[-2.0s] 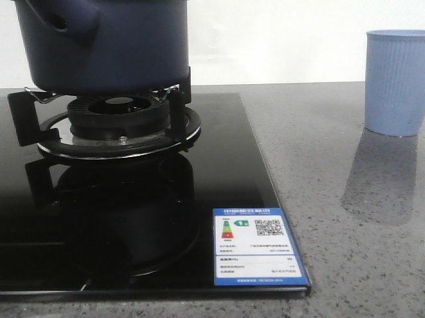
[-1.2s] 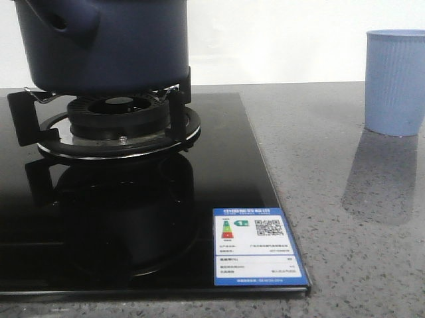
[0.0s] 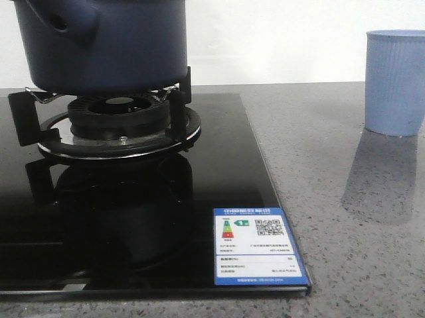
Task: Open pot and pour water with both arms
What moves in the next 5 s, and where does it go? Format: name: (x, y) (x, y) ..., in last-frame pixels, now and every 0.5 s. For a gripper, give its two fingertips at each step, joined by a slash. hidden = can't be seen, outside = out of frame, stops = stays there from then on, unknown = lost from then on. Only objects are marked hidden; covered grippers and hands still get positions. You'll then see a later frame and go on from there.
light blue ribbed cup: (396, 83) (396, 83) (396, 82) (396, 80) (399, 79) (402, 78) (405, 78) (405, 71) (378, 38) (311, 5) hidden
right gripper: outside outside outside (368, 91)/(421, 82) (365, 102)/(419, 91) (367, 101)/(420, 92) (370, 98)/(420, 91) (371, 92)/(419, 85) (360, 66)/(410, 60) outside outside

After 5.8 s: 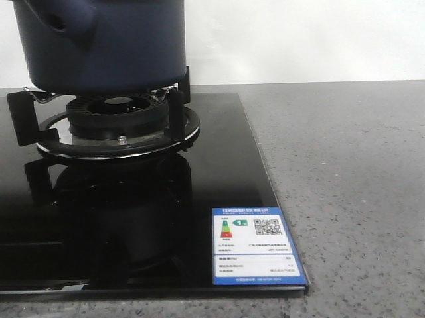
light blue ribbed cup: hidden hidden hidden hidden hidden hidden hidden (400, 54) (392, 78) (392, 81) (392, 82)
right gripper: outside outside outside outside outside outside outside (364, 74)/(413, 69) (357, 102)/(409, 93) (361, 106)/(413, 97) (381, 108)/(420, 100)

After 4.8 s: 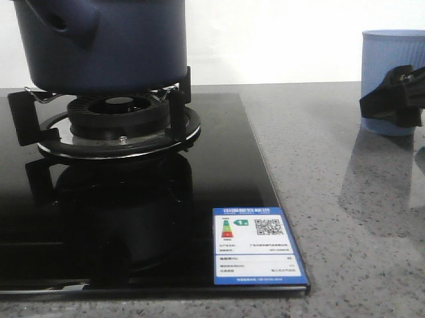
right gripper: (363, 108)/(416, 99) (400, 109)/(424, 101) outside outside outside outside outside outside outside outside outside

